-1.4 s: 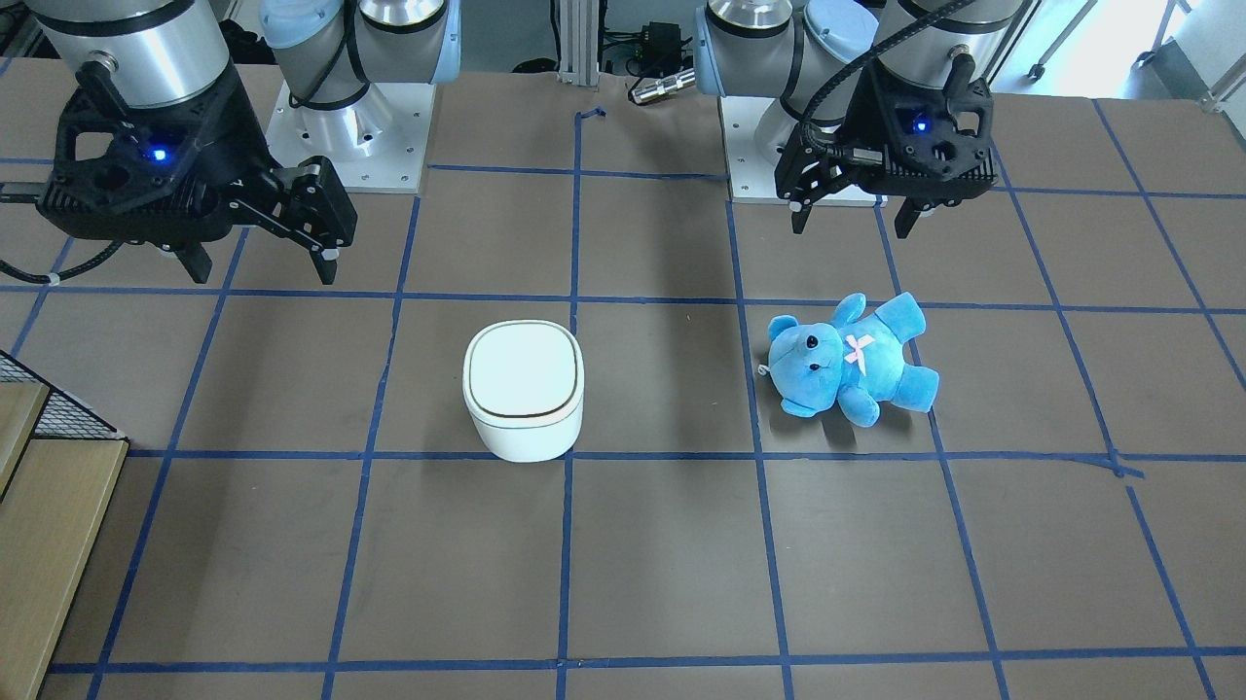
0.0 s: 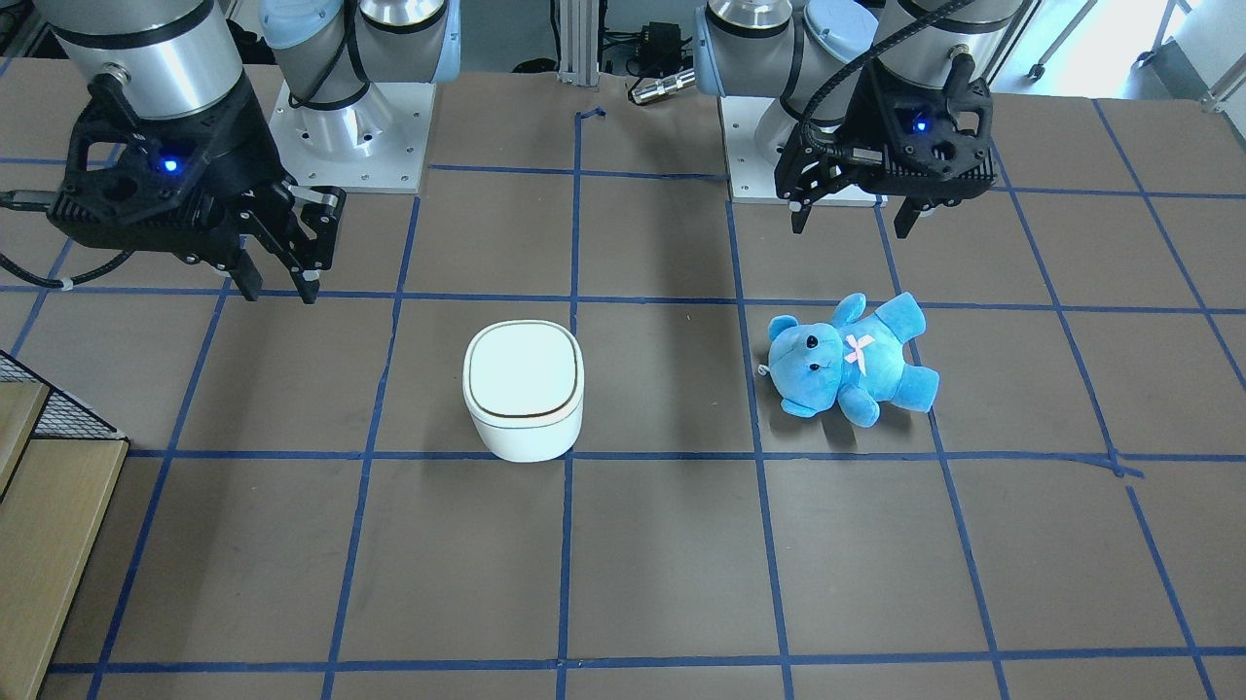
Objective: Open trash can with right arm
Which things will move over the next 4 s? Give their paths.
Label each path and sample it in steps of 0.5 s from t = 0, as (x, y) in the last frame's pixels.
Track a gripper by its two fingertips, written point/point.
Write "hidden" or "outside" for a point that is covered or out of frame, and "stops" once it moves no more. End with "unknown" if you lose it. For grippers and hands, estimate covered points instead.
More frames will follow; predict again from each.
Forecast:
white trash can lid: (522, 367) (522, 367) (522, 368) (522, 368) (522, 369) (527, 365) (545, 348) stops
robot's right gripper: (317, 292)/(251, 288) (398, 325)/(398, 325) (477, 363)/(477, 363) (484, 366)/(484, 366) (486, 368)/(486, 368) (485, 366)/(485, 366) (456, 324)/(454, 323) (377, 308)/(311, 304) (353, 292)/(241, 285)

